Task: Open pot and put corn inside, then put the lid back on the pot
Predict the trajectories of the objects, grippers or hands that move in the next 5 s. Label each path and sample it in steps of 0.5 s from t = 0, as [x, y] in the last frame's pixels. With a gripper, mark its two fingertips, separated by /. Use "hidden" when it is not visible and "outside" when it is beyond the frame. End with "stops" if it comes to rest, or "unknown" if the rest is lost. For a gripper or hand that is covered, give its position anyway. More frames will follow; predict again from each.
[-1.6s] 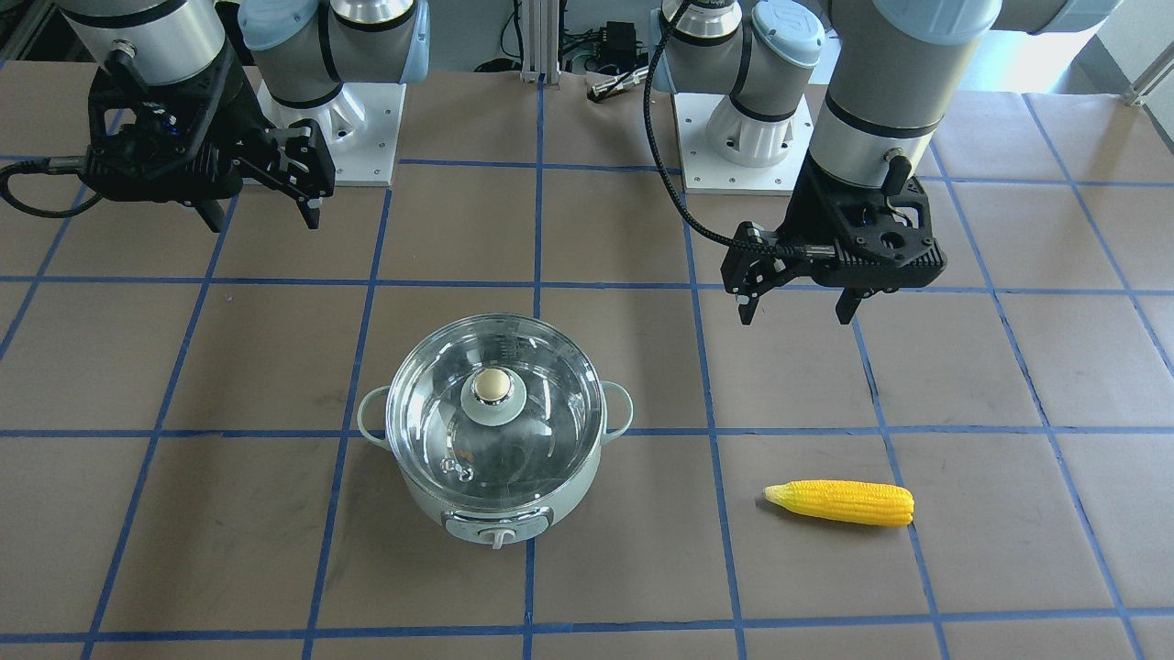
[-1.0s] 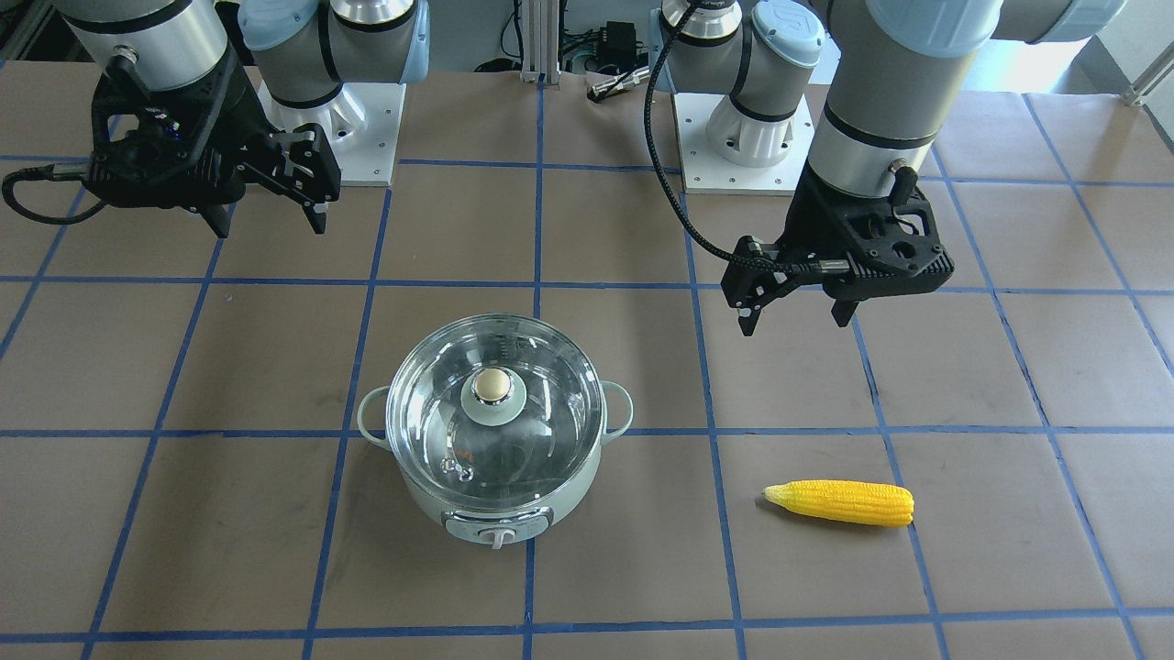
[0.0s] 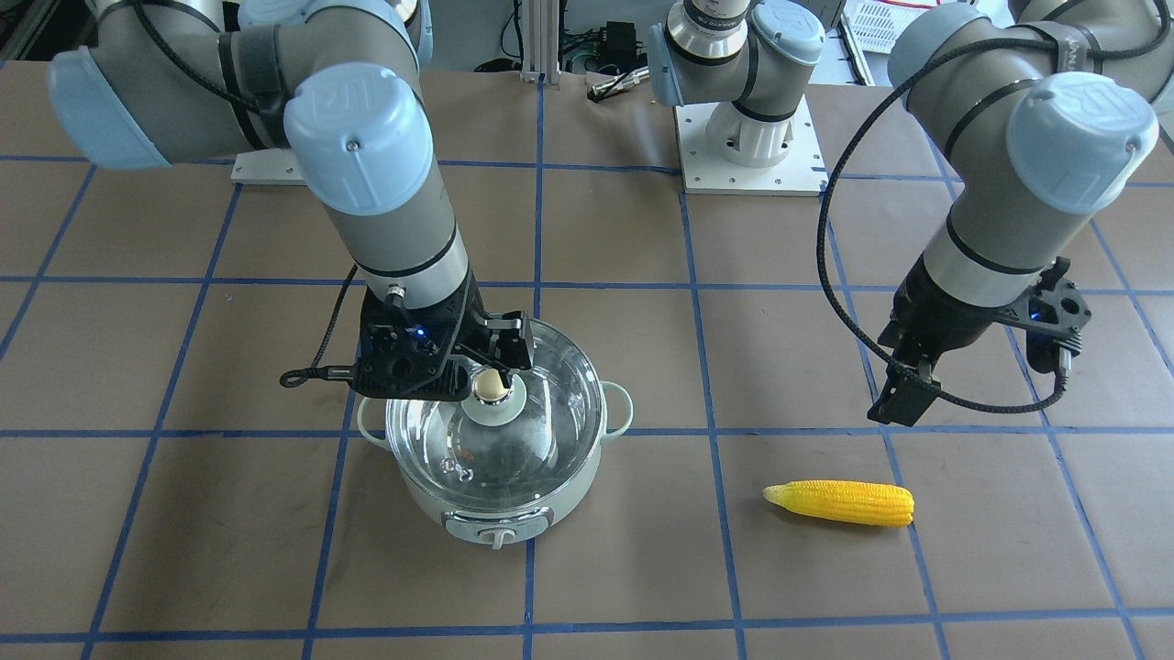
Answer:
glass pot lid: [493, 407] [493, 407] [493, 407] [490, 405] [476, 403] [333, 396] [191, 389] [135, 384] [125, 375] [117, 368] [114, 367]
yellow corn cob: [842, 502] [842, 502] [842, 502] [842, 502] [842, 502] [842, 502] [842, 502] [842, 501] [842, 499] [836, 493] [805, 471]
robot's left gripper: [887, 345]/[876, 413] [876, 395]/[877, 466] [859, 428]/[856, 498] [859, 434]/[854, 502] [860, 439]/[857, 507] [862, 443]/[858, 510] [863, 451]/[861, 518] [859, 463]/[857, 529] [848, 482]/[848, 519] [867, 480]/[870, 514] [831, 459]/[832, 490]
robot's right gripper: [505, 382]/[431, 380] [528, 403]/[458, 397] [528, 398]/[465, 391] [517, 397]/[475, 392] [505, 389]/[461, 385] [351, 384]/[300, 384] [178, 364]/[122, 369] [144, 355]/[88, 360] [137, 346]/[80, 351] stops

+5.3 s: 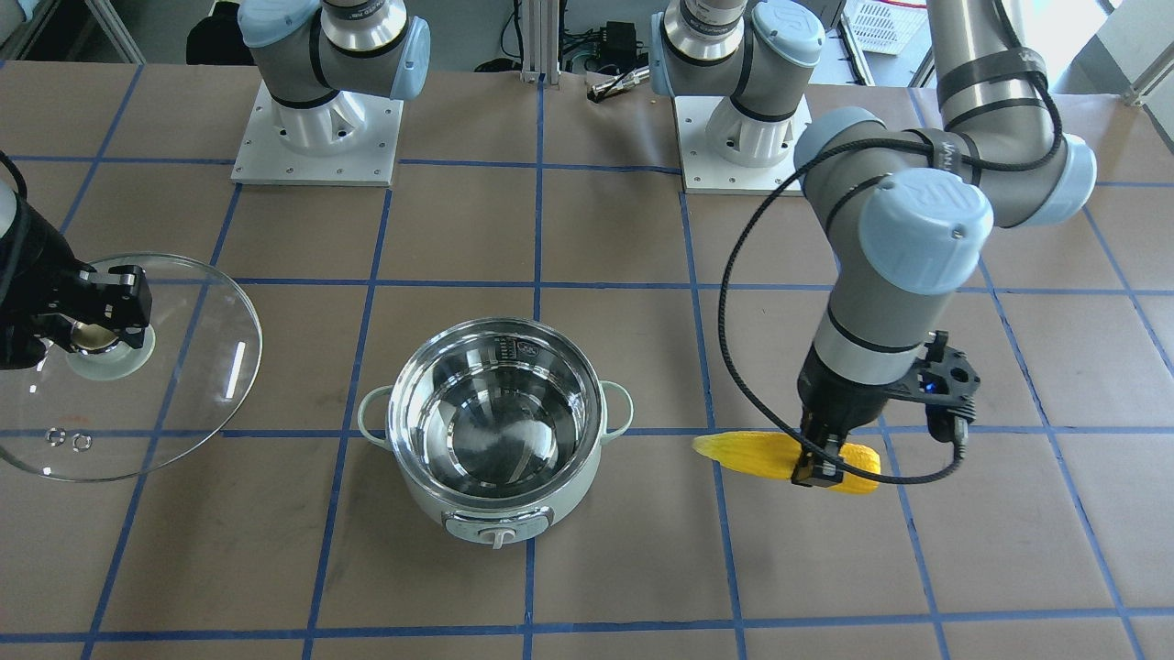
glass pot lid: [112, 367] [115, 369] [118, 370] [121, 370] [125, 369] [185, 371] [284, 374] [376, 380] [437, 393] [498, 406] [497, 407]
yellow corn cob: [789, 460] [658, 429] [533, 400] [520, 418] [508, 435] stops
robot's left gripper: [751, 448]/[747, 474] [615, 427]/[608, 450] [535, 396]/[526, 418] [503, 401]/[494, 422] [509, 381]/[488, 432] [516, 371]/[463, 414] [639, 404]/[557, 420] [806, 391]/[718, 396] [893, 313]/[804, 317] [887, 284]/[799, 288] [888, 282]/[800, 285]
robot's right gripper: [136, 345]/[80, 349] [139, 346]/[82, 350] [140, 347]/[84, 349] [142, 347]/[86, 349] [145, 347]/[90, 349] [171, 345]/[116, 346] [300, 344]/[248, 342] [426, 368]/[379, 364] [487, 398]/[443, 392] [519, 397]/[477, 390] [522, 396]/[480, 390]

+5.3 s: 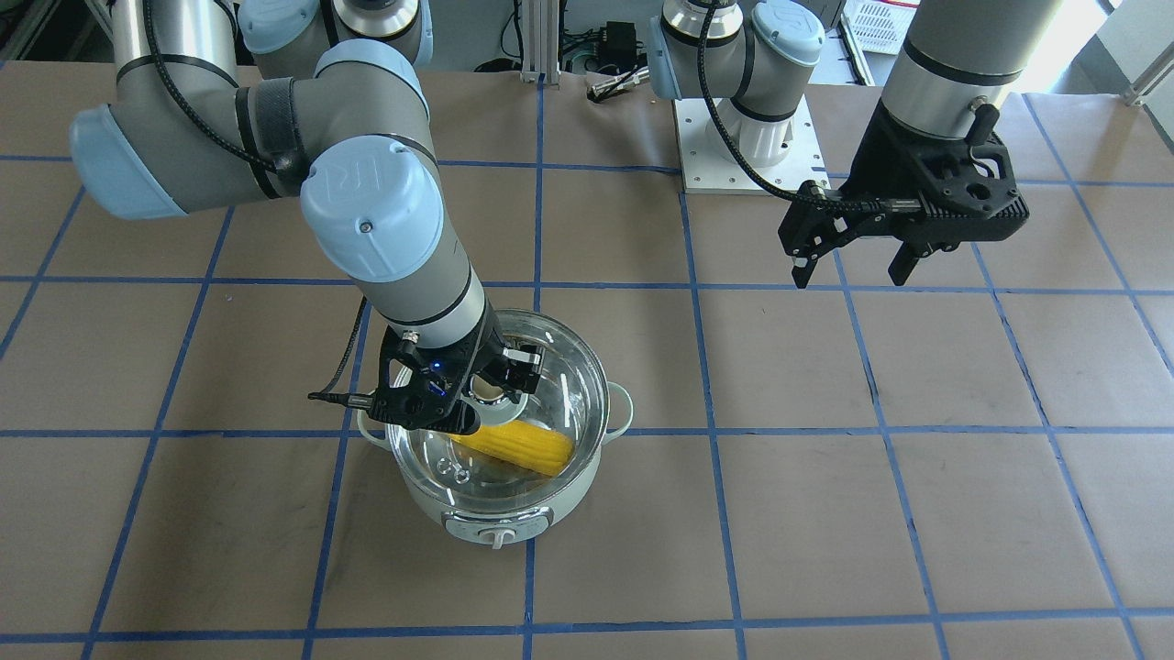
robot's right gripper: [517, 397]/[475, 391] [515, 397]/[474, 391] [515, 395]/[473, 389] [515, 396]/[474, 391] [519, 395]/[472, 389] [519, 398]/[439, 390] [348, 353]/[250, 359] [296, 240]/[190, 243] [330, 220]/[224, 222] stops

